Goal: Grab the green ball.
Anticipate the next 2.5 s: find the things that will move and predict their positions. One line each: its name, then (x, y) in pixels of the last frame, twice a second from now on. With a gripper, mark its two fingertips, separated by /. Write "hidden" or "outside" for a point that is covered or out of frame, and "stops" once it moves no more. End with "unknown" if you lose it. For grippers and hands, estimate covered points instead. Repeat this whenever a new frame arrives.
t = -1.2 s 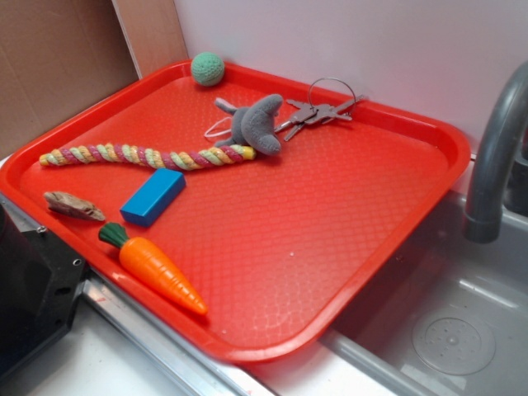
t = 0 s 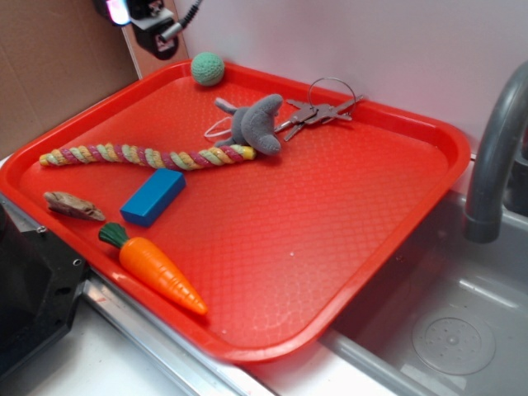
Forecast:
green ball: (207, 69) (207, 69) (207, 69) (207, 69) (197, 62) (173, 45)
robot's right gripper: (117, 24)/(154, 49) (151, 44)/(184, 67) (170, 67)/(202, 90) (186, 65)/(217, 88) (197, 67)/(219, 83) (173, 53)/(189, 64)

